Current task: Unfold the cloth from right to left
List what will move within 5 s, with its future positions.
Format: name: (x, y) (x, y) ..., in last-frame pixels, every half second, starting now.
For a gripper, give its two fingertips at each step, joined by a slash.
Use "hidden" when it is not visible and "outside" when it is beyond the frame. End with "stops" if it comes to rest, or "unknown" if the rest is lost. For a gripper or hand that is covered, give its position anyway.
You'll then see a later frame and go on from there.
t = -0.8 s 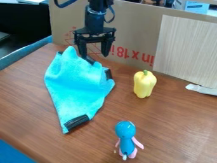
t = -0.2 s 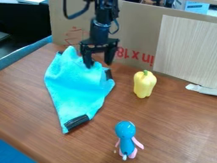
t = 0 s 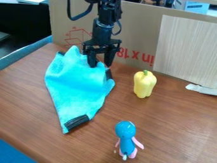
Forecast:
turquoise cloth with black tape: (78, 86) (77, 88) (59, 88) (38, 88) (33, 86) (30, 87) (29, 87) (27, 87) (26, 87) (25, 88) (20, 89)
black robot gripper: (93, 68)/(108, 67) (97, 68)/(103, 68) (79, 67)/(83, 67) (50, 62)/(54, 61) (20, 49)/(24, 47) (12, 59)/(16, 56) outside outside outside outside outside

